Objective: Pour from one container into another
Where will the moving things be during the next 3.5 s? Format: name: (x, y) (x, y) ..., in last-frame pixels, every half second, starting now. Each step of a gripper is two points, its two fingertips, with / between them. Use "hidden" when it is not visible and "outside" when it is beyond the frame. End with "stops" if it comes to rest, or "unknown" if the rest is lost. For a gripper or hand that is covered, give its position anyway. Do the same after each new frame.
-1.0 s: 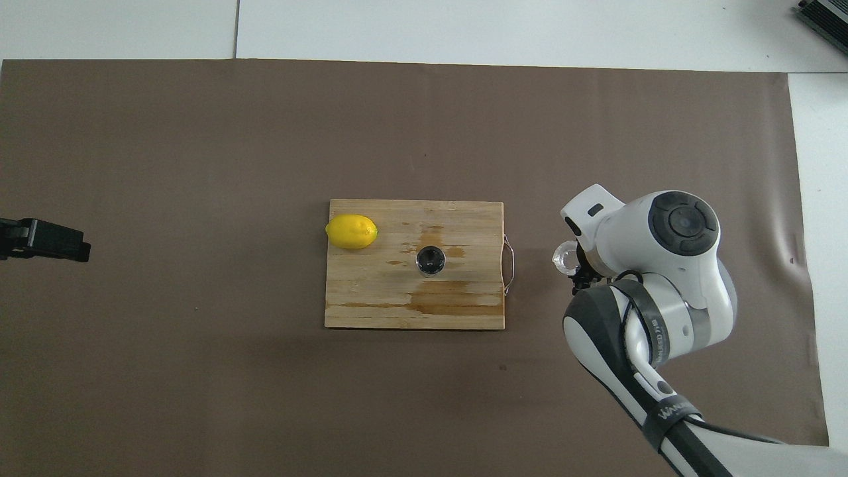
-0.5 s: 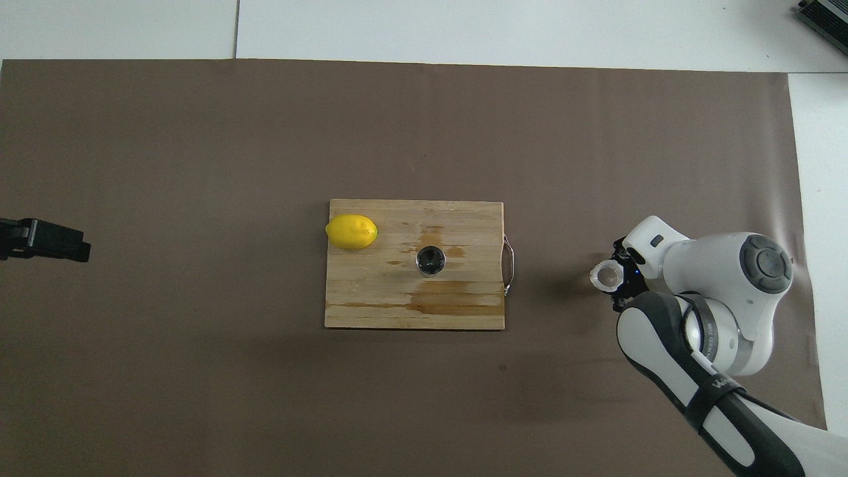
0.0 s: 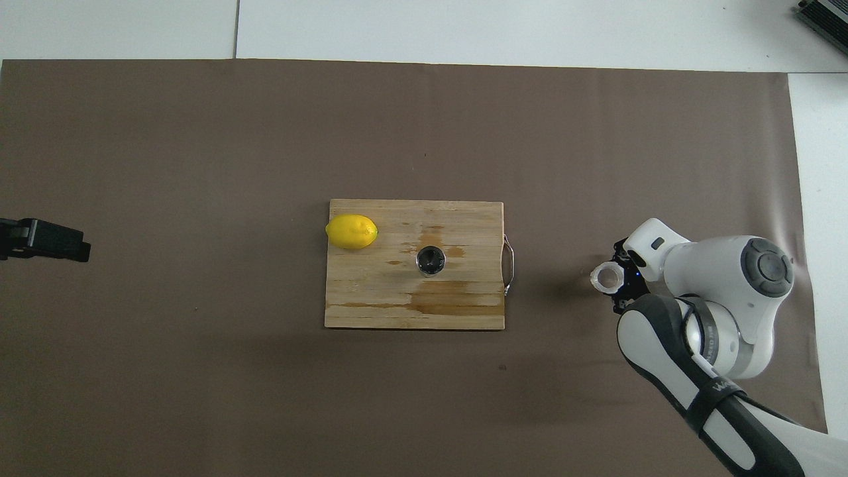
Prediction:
robot's right gripper: (608, 262)/(607, 296) (613, 254)/(613, 300) (635, 256)/(627, 306) (703, 231)/(669, 280) (737, 199)/(683, 232) (736, 222)/(669, 212) (743, 242)/(675, 226) (747, 241)/(679, 229)

